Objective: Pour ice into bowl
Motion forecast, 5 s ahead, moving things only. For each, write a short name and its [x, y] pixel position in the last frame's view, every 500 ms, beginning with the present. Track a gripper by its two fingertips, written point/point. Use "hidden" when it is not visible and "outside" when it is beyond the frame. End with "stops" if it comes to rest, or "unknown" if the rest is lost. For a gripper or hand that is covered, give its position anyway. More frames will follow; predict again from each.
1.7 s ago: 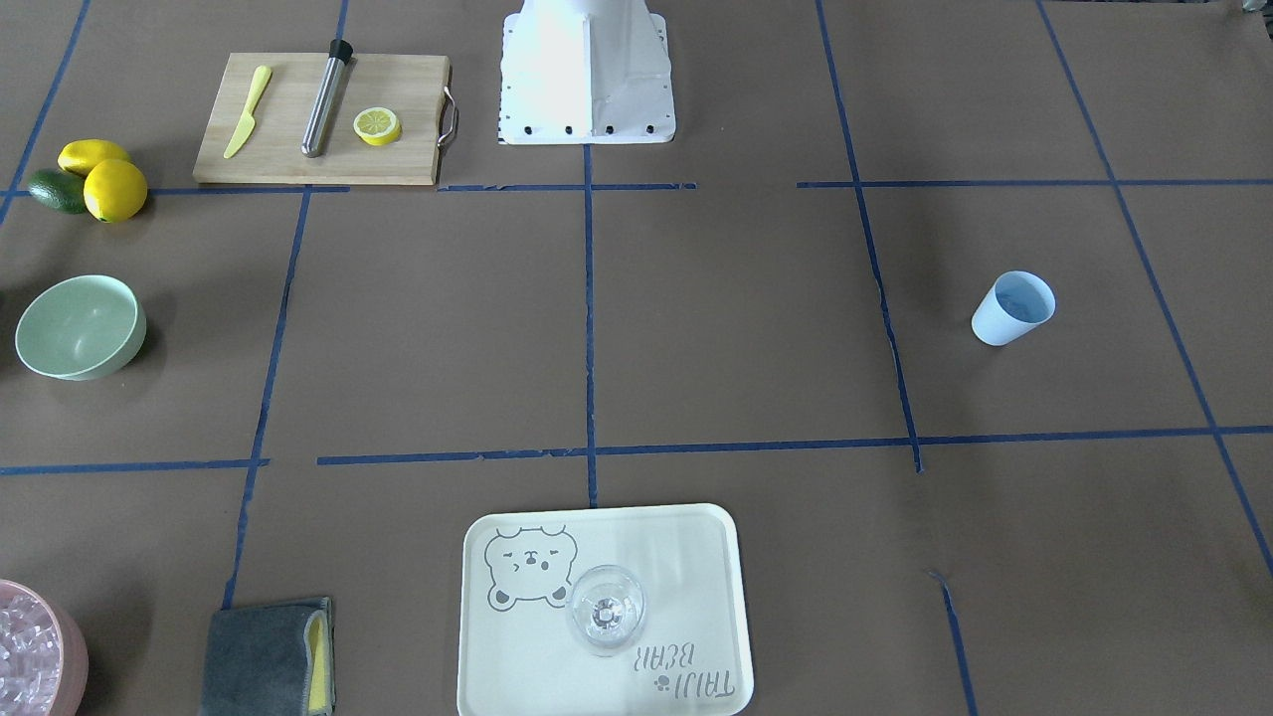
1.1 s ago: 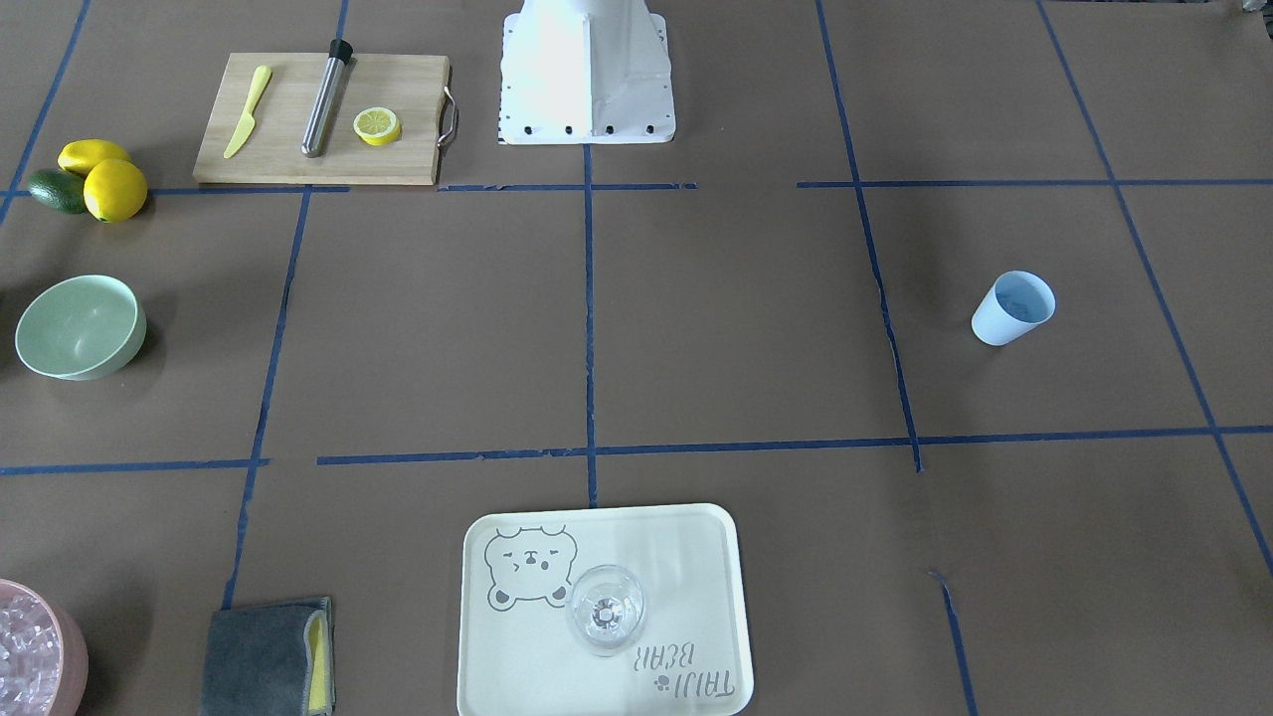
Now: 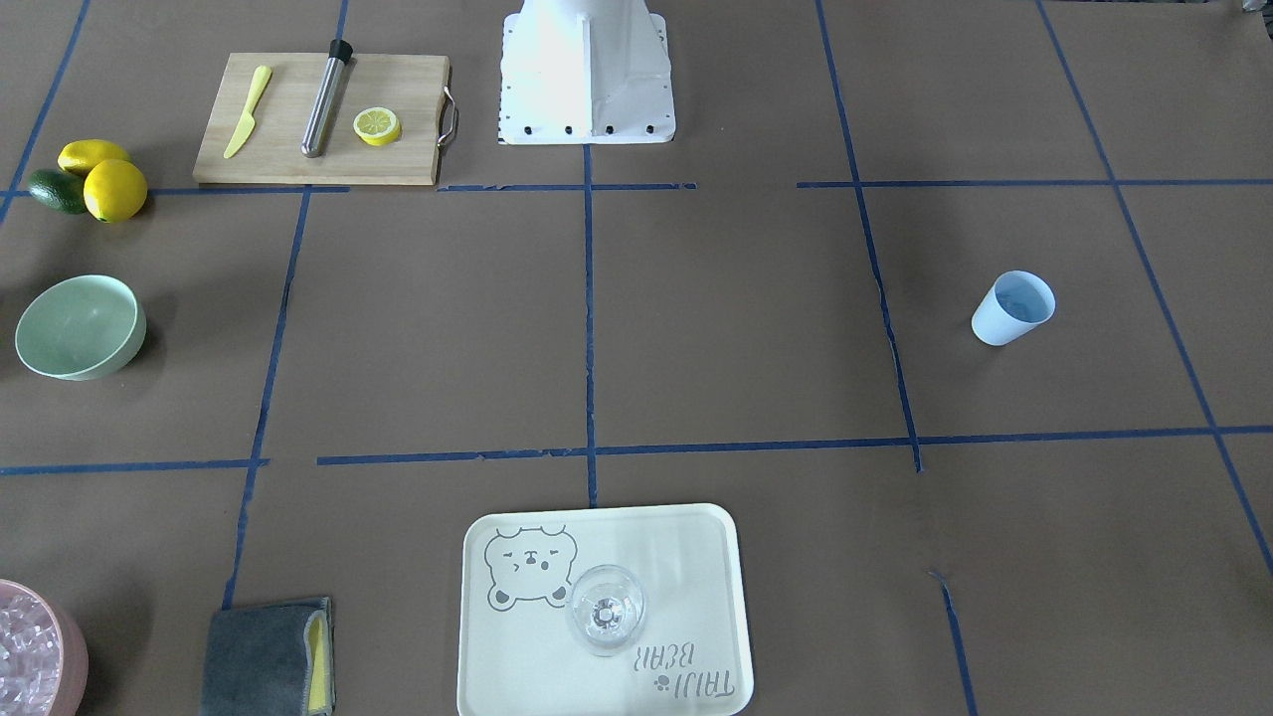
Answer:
light green bowl: [82, 326] [82, 326] [82, 326] [84, 324] [98, 309] [173, 316] [350, 338] [586, 340] [693, 335] [706, 329] [703, 327]
robot's right gripper: outside [13, 303]/outside [67, 327]/outside [74, 343]/[21, 346] [60, 335]/[56, 335] [96, 329]/[92, 329] [343, 355]/[339, 355] [574, 339]/[570, 339] [652, 349]/[648, 348] [668, 334]/[648, 333] [677, 324]/[615, 323]

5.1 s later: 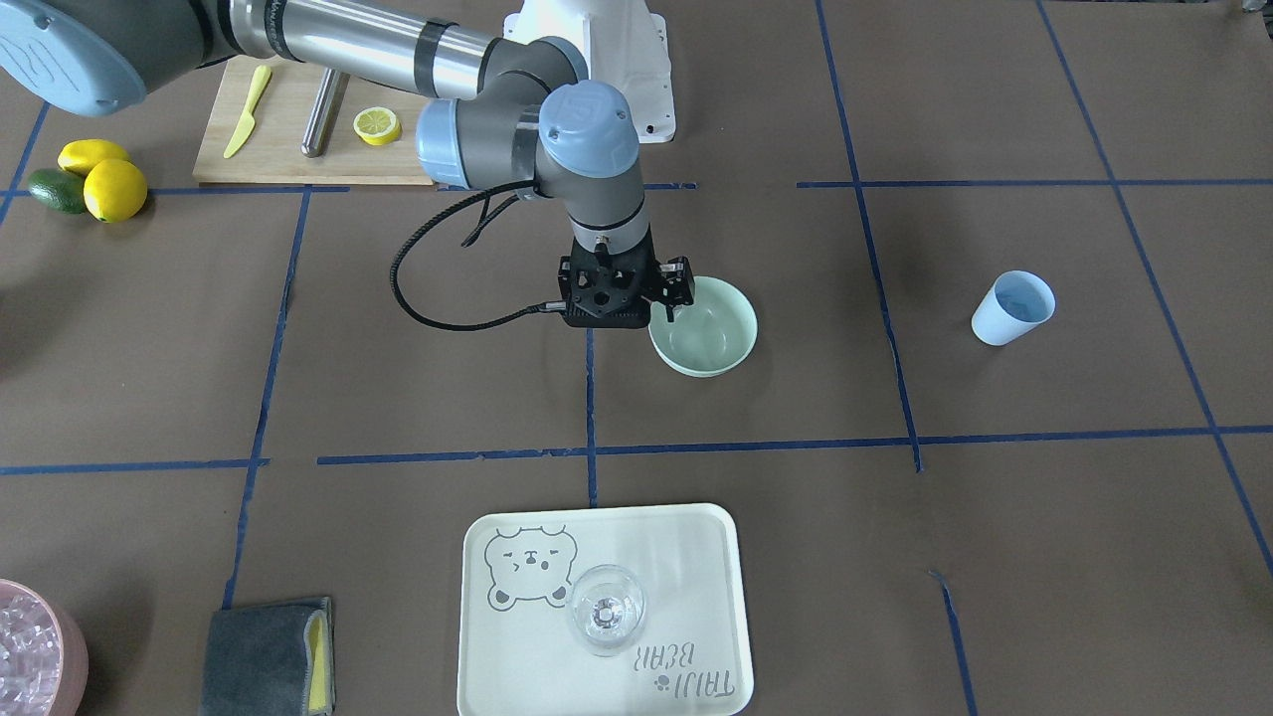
robot's left gripper: outside [1243, 270]/[1167, 250] [1108, 239]/[1043, 228] [1055, 242]/[994, 240] [1049, 262]/[987, 263] [1031, 284]/[968, 287] [1033, 293]/[970, 298] [1033, 298]/[969, 302] [1041, 302]/[977, 308] [1036, 320]/[971, 326] [1044, 326]/[980, 334]
robot's right gripper: [670, 320]/[600, 318] [550, 303]/[471, 303] [380, 311]/[295, 320] [323, 319]/[235, 331] [319, 318]/[231, 329] stops

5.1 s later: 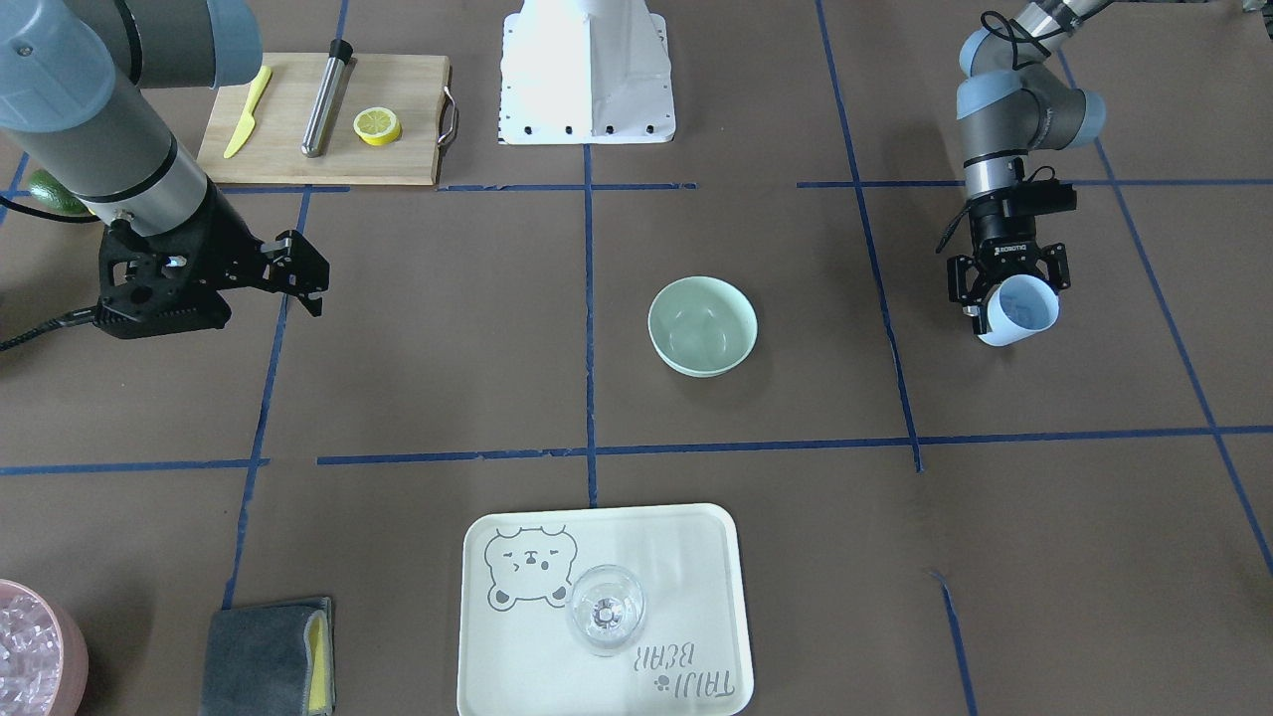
light blue cup: [1016, 310] [1013, 304] [1009, 284] [969, 278] [916, 277] [862, 277] [821, 276] [788, 276] [774, 276] stops
robot's left gripper: [1044, 327]/[981, 335] [1038, 333]/[988, 337] [1040, 318]/[983, 317] [989, 306]/[926, 301] [932, 323]/[869, 318] [896, 319]/[832, 322] [832, 295]/[778, 302] [799, 297]/[759, 308] [796, 294]/[774, 310] [770, 294]/[764, 312] [771, 295]/[777, 313]
robot's right gripper: [316, 311]/[227, 322] [316, 311]/[228, 322] [317, 311]/[228, 323] [315, 312]/[226, 323] [296, 318]/[207, 327] [252, 326]/[162, 332] [241, 327]/[151, 332] stops

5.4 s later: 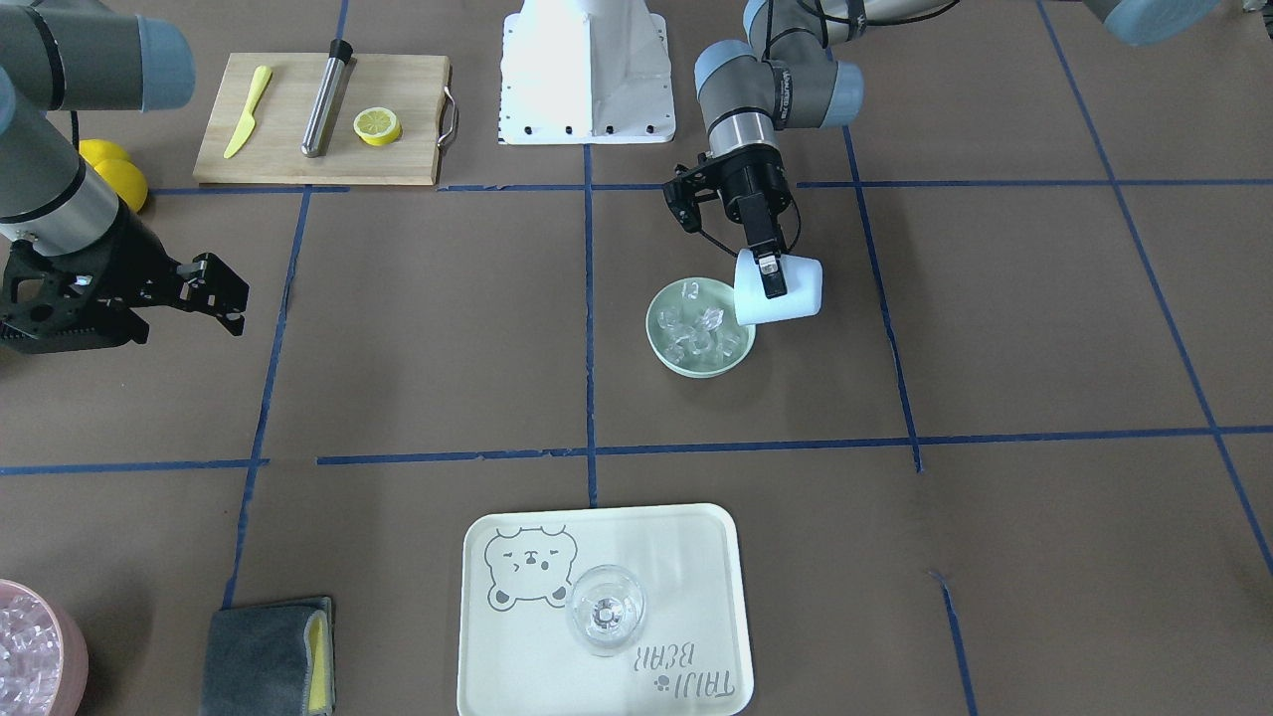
light blue cup: [776, 286] [778, 277] [780, 267] [780, 257] [767, 250] [815, 242] [935, 233] [1055, 224] [1081, 228] [1091, 238] [1092, 253]
robot's left gripper: [777, 298]/[787, 317] [781, 299]/[792, 318] [782, 288]/[786, 311] [797, 265]/[778, 294] [792, 262]/[755, 285] [801, 269]/[758, 284] [949, 263]/[901, 278] [1094, 240]/[1039, 258] [1128, 246]/[1064, 262] [1126, 258]/[1061, 266] [1118, 280]/[1060, 281]

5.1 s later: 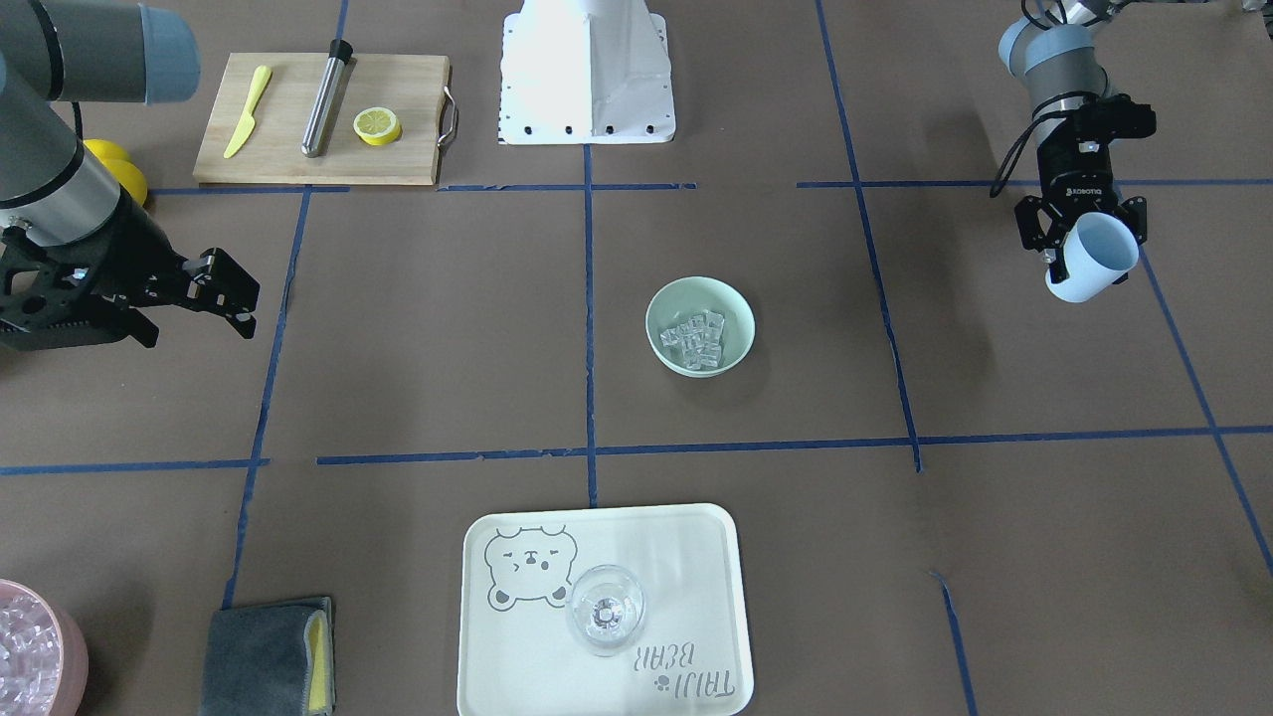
light blue cup: [1092, 257] [1078, 265] [1064, 274] [1060, 281] [1060, 286] stops
robot's left gripper: [1117, 282]/[1061, 282] [1111, 287]/[1056, 287] [1078, 301]/[1033, 295] [1083, 307]/[1038, 303] [1076, 315]/[1030, 314] [1077, 318]/[1030, 317] [1081, 319]/[1034, 319] [1084, 317]/[1029, 317] [1084, 314]/[1020, 313] [1085, 307]/[1020, 303] [1115, 281]/[1047, 275]
robot's right gripper: [249, 333]/[159, 341] [249, 333]/[158, 342] [248, 334]/[158, 342] [247, 334]/[157, 342] [247, 334]/[157, 342] [247, 334]/[157, 342] [247, 334]/[157, 342] [248, 334]/[157, 342] [248, 333]/[158, 341] [248, 333]/[158, 341] [286, 327]/[199, 331]

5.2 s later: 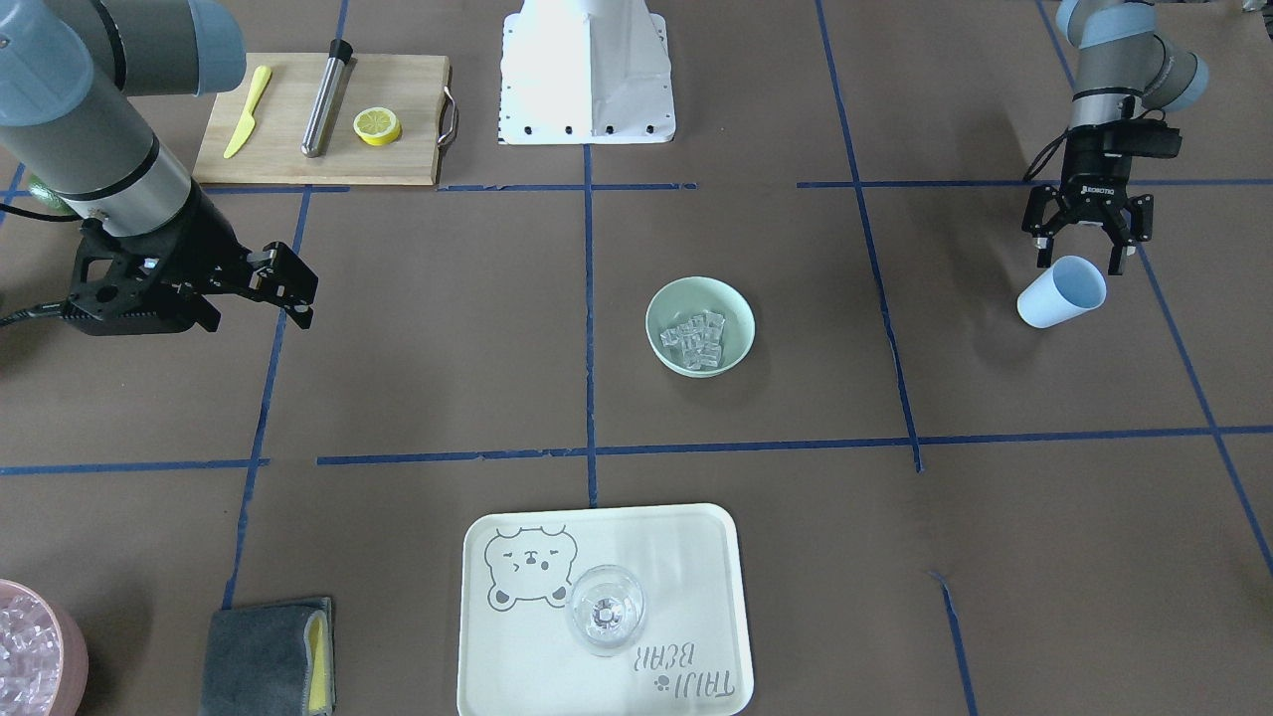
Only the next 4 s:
robot's left gripper: [1112, 276]/[1044, 269] [1092, 274]/[1027, 264] [1085, 245]/[1022, 230] [1075, 221]/[1016, 202] [1079, 202]/[1026, 181] [1070, 193]/[1015, 170] [1047, 203]/[986, 180] [1036, 235]/[968, 215] [1149, 276]/[1057, 261]
robot's right gripper: [306, 323]/[221, 326] [334, 319]/[250, 322] [356, 316]/[273, 319] [407, 306]/[326, 308] [495, 289]/[418, 289] [536, 293]/[460, 292] [551, 289]/[477, 288] [619, 315]/[546, 313] [668, 330]/[598, 328]

